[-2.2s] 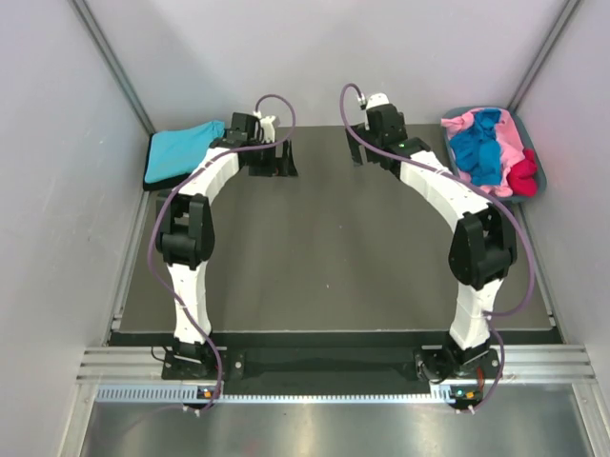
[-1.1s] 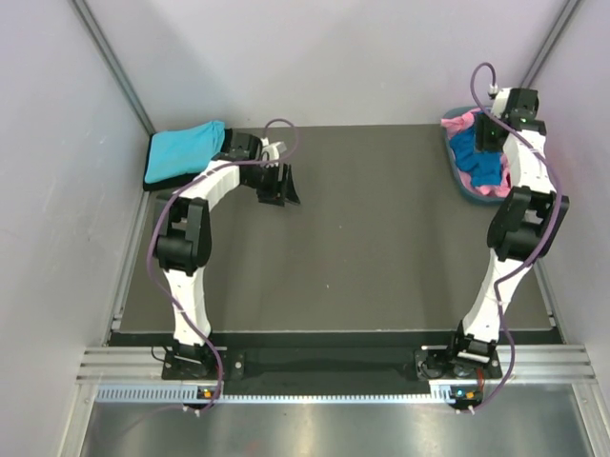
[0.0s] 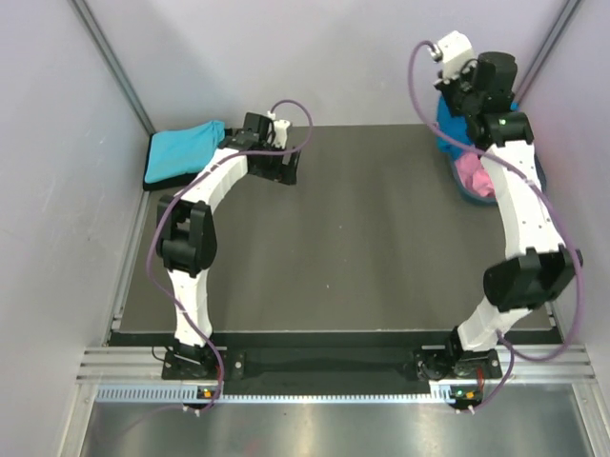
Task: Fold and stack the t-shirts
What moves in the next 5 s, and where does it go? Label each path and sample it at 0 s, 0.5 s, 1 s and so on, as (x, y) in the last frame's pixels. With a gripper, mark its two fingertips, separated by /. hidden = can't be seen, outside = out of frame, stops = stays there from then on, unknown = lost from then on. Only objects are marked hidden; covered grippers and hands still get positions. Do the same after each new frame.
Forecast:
blue t-shirt: (467, 126) (403, 167) (381, 202) (381, 202) (381, 202) (375, 196) (375, 194) (374, 193) (364, 194) (353, 221) (349, 251)
robot's left gripper: (269, 176)/(294, 183) (225, 169)/(253, 172) (246, 180)/(267, 185) (264, 193)/(283, 198) (269, 202)/(286, 206) (292, 221)/(308, 224) (325, 229)/(338, 232) (344, 243)/(344, 243) (264, 178)/(264, 178) (226, 202)/(226, 202) (242, 195)/(242, 195)
robot's right gripper: (455, 90)/(455, 90) (411, 83)/(412, 83) (392, 174)/(401, 161) (373, 231)/(375, 216) (376, 224)/(378, 209) (377, 163)/(377, 163) (388, 126)/(388, 126) (398, 128)/(398, 128) (431, 112)/(431, 112) (440, 177)/(440, 177) (420, 187)/(420, 187)

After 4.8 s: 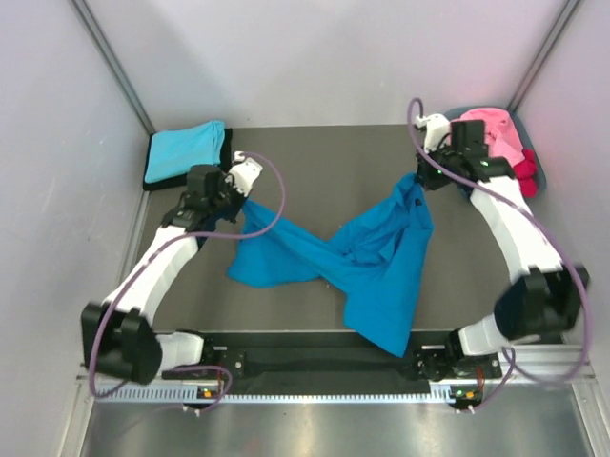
blue t-shirt: (351, 259) (345, 234) (345, 235) (345, 235) (345, 235) (345, 235) (345, 235) (348, 229) (364, 217) stops
robot's left gripper: (240, 201)/(240, 201) (240, 178)/(246, 182) (242, 182)/(260, 192) (242, 190)/(260, 200) (239, 193)/(258, 203) (239, 195)/(258, 204) (240, 197)/(258, 206) (231, 184)/(248, 193) (234, 202)/(249, 210) (264, 185)/(278, 193) (270, 194)/(270, 194)
robot's right gripper: (419, 178)/(419, 178) (440, 175)/(451, 171) (396, 199)/(397, 190) (392, 212)/(390, 203) (388, 230)/(385, 222) (386, 225)/(386, 224) (385, 225)/(385, 225) (393, 160)/(393, 160) (414, 100)/(414, 100) (404, 101)/(404, 101) (404, 105)/(404, 105)

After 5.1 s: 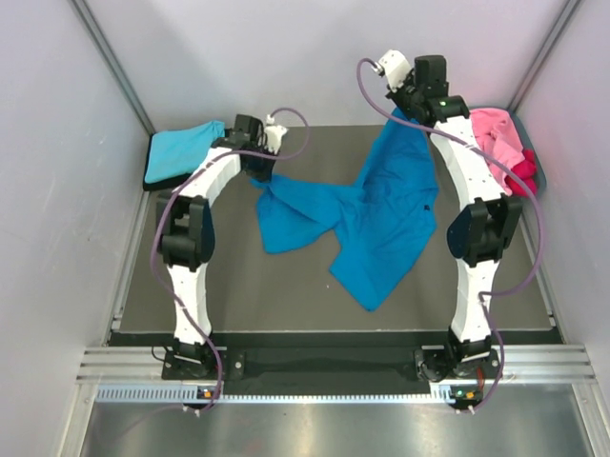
blue t-shirt: (364, 212) (354, 217) (350, 224) (350, 224) (350, 224) (350, 224) (350, 224) (344, 210) (337, 195) (334, 181) (335, 213)
robot's left gripper: (270, 180)/(270, 180) (262, 241)/(267, 252) (263, 201)/(272, 210) (268, 192)/(278, 198) (277, 193)/(286, 198) (282, 195)/(288, 199) (285, 198)/(285, 198) (252, 109)/(252, 109) (215, 112)/(215, 112) (159, 100)/(159, 100) (111, 120)/(111, 120)
robot's right gripper: (404, 102)/(404, 102) (403, 107)/(403, 107) (397, 115)/(397, 115) (399, 113)/(399, 113) (399, 114)/(399, 114) (400, 117)/(400, 117) (400, 117)/(400, 117) (429, 88)/(429, 88) (472, 74)/(472, 74) (514, 115)/(514, 115) (607, 163)/(607, 163)

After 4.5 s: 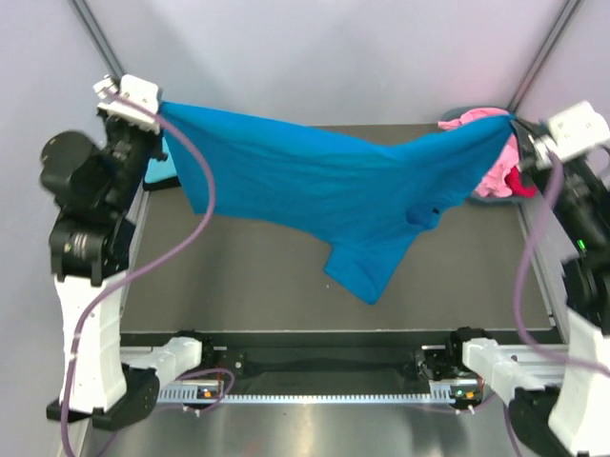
blue t-shirt: (335, 181) (335, 214) (336, 246) (337, 251) (339, 236) (341, 221) (341, 217) (340, 218) (339, 221) (340, 228) (340, 233)
robot's left gripper: (159, 100)/(159, 100) (111, 120)/(111, 120) (199, 122)/(199, 122) (249, 155)/(249, 155) (253, 130)/(253, 130) (252, 119)/(252, 119) (252, 129)/(252, 129) (249, 126)/(249, 126) (244, 132)/(244, 132) (244, 153)/(244, 153) (242, 173)/(242, 173)
robot's right gripper: (514, 115)/(514, 115) (607, 163)/(607, 163) (490, 99)/(490, 99) (421, 137)/(421, 137) (420, 117)/(420, 117) (419, 102)/(419, 102) (425, 122)/(425, 122) (430, 134)/(430, 134) (434, 149)/(434, 149) (430, 184)/(430, 184) (426, 204)/(426, 204)

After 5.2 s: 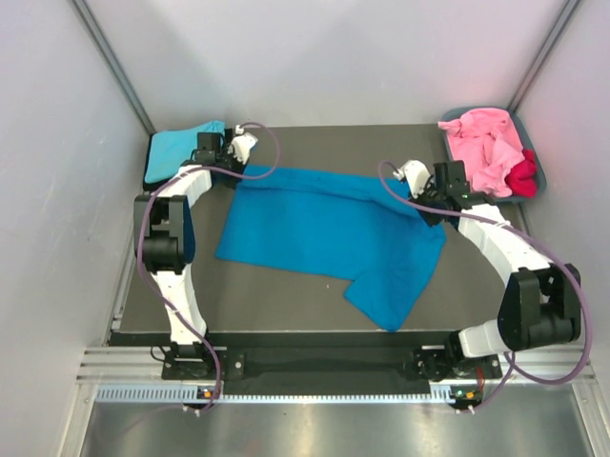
robot's left gripper: (241, 180)/(241, 180) (233, 191)/(239, 195) (237, 156)/(244, 160) (256, 182)/(256, 182) (255, 196)/(255, 196) (254, 196)/(254, 196) (254, 197)/(254, 197) (254, 198)/(254, 198) (252, 201)/(254, 201) stops
robot's right gripper: (424, 214)/(424, 214) (419, 240)/(425, 235) (402, 208)/(408, 202) (388, 203)/(393, 198) (382, 207)/(386, 203) (385, 205)/(386, 204) (384, 211)/(384, 211) (375, 214)/(375, 214) (388, 203)/(392, 199) (388, 207)/(393, 202) (387, 206)/(387, 206)

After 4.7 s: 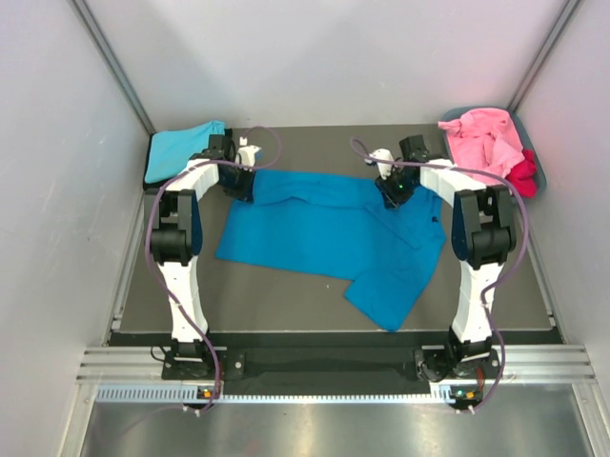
robot's left gripper: (250, 201)/(252, 202) (250, 201)/(252, 202) (251, 200)/(253, 201) (251, 200)/(253, 201) (250, 200)/(253, 201) (250, 200)/(253, 201) (250, 200)/(253, 201) (250, 195)/(253, 196) (250, 179)/(254, 180) (247, 183)/(255, 186) (248, 184)/(253, 186)
robot's right gripper: (387, 207)/(391, 203) (385, 207)/(385, 207) (365, 236)/(365, 235) (387, 204)/(391, 199) (384, 205)/(389, 200) (384, 206)/(385, 205) (379, 210)/(379, 210) (365, 242)/(368, 237) (406, 187)/(410, 183) (437, 186)/(446, 181) (433, 186)/(433, 186)

